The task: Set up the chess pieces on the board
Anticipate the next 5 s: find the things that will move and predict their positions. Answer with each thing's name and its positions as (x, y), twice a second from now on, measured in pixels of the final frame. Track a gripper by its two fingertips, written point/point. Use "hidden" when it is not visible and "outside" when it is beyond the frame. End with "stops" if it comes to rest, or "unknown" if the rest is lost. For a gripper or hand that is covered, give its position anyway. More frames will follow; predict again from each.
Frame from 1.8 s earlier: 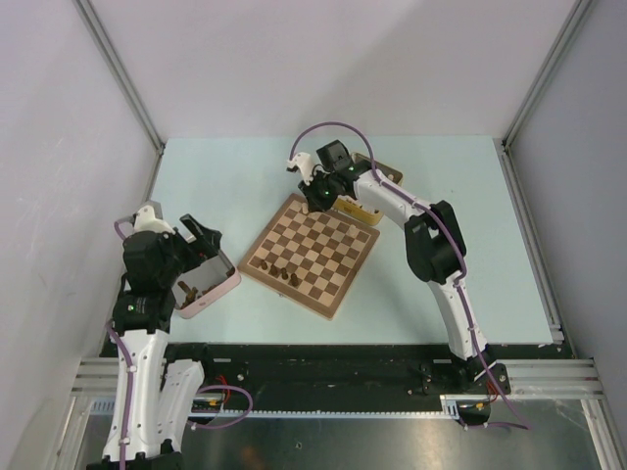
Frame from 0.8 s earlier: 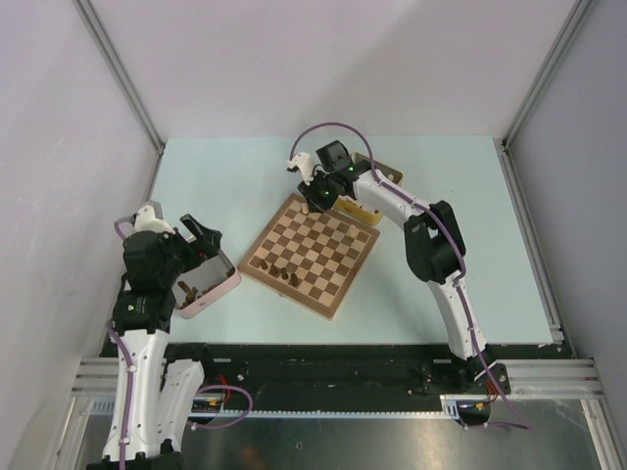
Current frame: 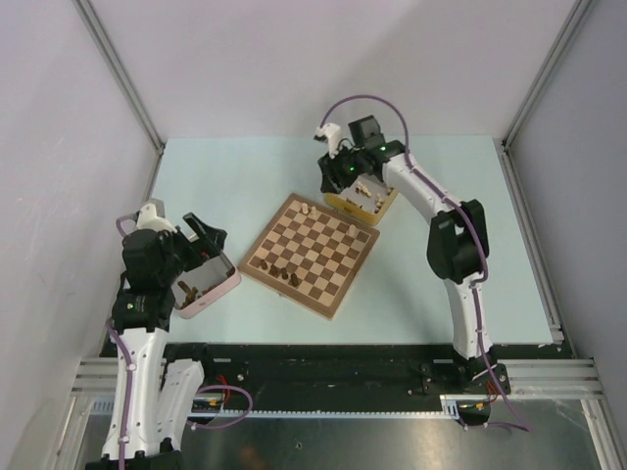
light wooden chess piece: hidden (389, 184) (389, 184) (389, 184) (385, 184) (362, 194) (330, 212) (326, 214) stops
robot's right gripper: (323, 190)/(331, 182) (371, 172)/(380, 166) (384, 177)/(393, 172) (387, 183)/(393, 179) (385, 180)/(388, 178) (357, 168)/(360, 166) (332, 206)/(334, 203) (326, 211)/(328, 209) (325, 212)/(327, 209) (324, 213)/(326, 209) (324, 218)/(326, 215)

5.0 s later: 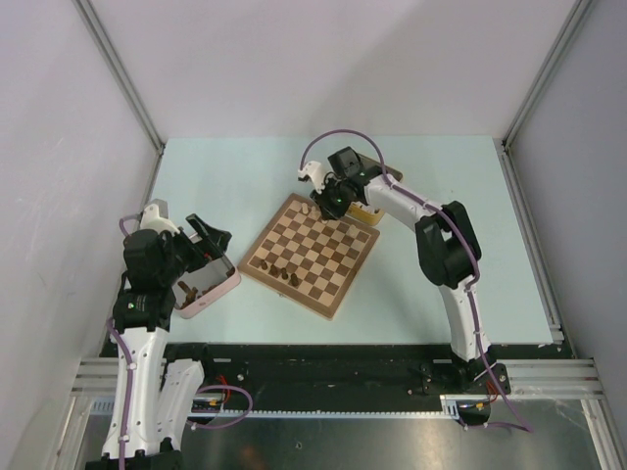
robot's left gripper: (201, 246)/(228, 233) (201, 247)/(228, 233) (201, 247)/(228, 233) (202, 247)/(229, 234) (202, 247)/(229, 233) (189, 265)/(215, 245) (178, 286)/(196, 270) (176, 290)/(190, 277) (177, 279)/(186, 270) (177, 282)/(187, 272) (180, 282)/(186, 276)
robot's right gripper: (324, 218)/(326, 215) (323, 216)/(325, 213) (321, 220)/(326, 210) (311, 186)/(326, 168) (321, 191)/(336, 177) (329, 197)/(344, 185) (329, 202)/(343, 190) (334, 203)/(348, 192) stops

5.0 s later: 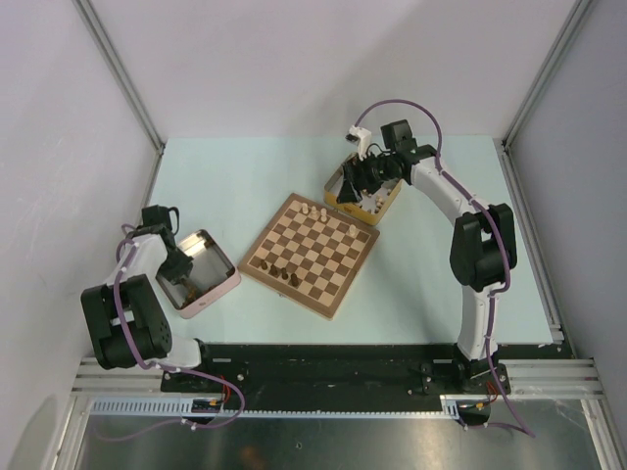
dark wooden chess piece: (184, 287) (187, 272) (229, 262) (284, 261) (315, 277) (323, 284) (319, 287) (315, 290) stops
robot's left gripper: (181, 281)/(185, 277) (187, 273)/(187, 273) (211, 247)/(211, 247) (294, 260)/(294, 260) (323, 274)/(323, 274) (325, 281)/(325, 281) (321, 287)/(321, 287) stops

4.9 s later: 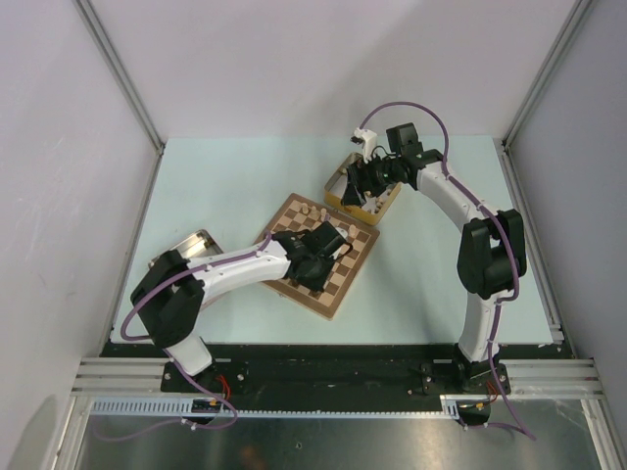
light wooden chess piece: hidden hidden hidden (363, 189) (363, 189) (363, 189) (363, 187) (365, 166) (350, 174) (330, 196) (324, 204)
robot's left gripper: (317, 288)/(318, 288) (314, 286)/(322, 289) (308, 271)/(331, 282) (270, 225)/(306, 229) (234, 227)/(270, 223) (238, 229)/(273, 226) (250, 223)/(284, 218) (274, 205)/(301, 196) (294, 200)/(314, 189) (303, 202)/(316, 193) (310, 201)/(319, 195)
robot's right gripper: (343, 202)/(358, 191) (343, 202)/(358, 190) (344, 202)/(360, 190) (356, 178)/(374, 164) (367, 196)/(375, 189) (369, 195)/(373, 192) (369, 190)/(369, 190) (371, 174)/(371, 174) (357, 181)/(357, 181) (338, 202)/(338, 202) (331, 211)/(331, 211)

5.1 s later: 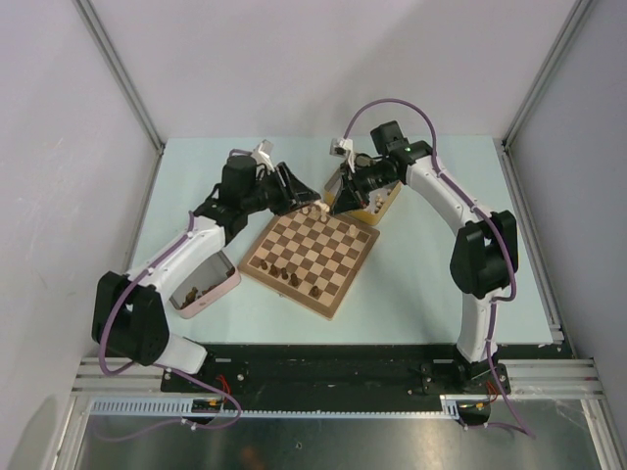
light wooden chess piece: (322, 206) (323, 208) (321, 205) (297, 183) (294, 189) (295, 200) stops
robot's left gripper: (311, 201)/(319, 196) (316, 203)/(320, 201) (315, 199)/(316, 198) (293, 178)/(295, 177) (291, 185)/(294, 185) (293, 196)/(295, 195) (294, 202)/(296, 202) stops
robot's right gripper: (331, 212)/(331, 212) (330, 212)/(330, 212) (331, 212)/(331, 212) (347, 199)/(347, 198) (351, 195)/(351, 195) stops

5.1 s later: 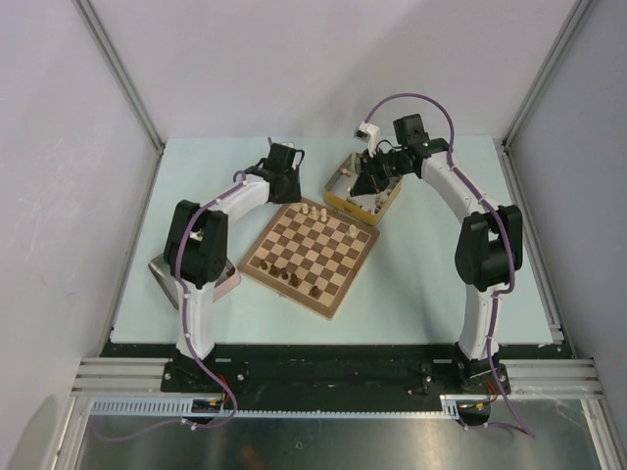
light wooden chess pawn: (378, 200) (378, 200) (378, 200) (378, 200) (378, 200) (378, 200) (378, 200) (376, 201) (361, 208) (346, 216) (336, 235)
robot's left gripper: (290, 201)/(299, 200) (283, 184)/(302, 182) (259, 177)/(287, 173) (236, 200)/(267, 195) (219, 210)/(253, 203) (220, 211)/(253, 204) (221, 212)/(255, 205) (221, 212)/(255, 205) (218, 211)/(251, 203) (218, 211)/(251, 203) (219, 218)/(252, 210)
robot's right gripper: (353, 193)/(353, 193) (354, 194)/(354, 194) (368, 184)/(368, 184) (375, 192)/(375, 191) (369, 190)/(373, 182) (381, 189)/(386, 183) (375, 200)/(379, 195) (375, 195)/(376, 194) (369, 175)/(370, 174) (346, 216)/(346, 215) (336, 230)/(337, 229)

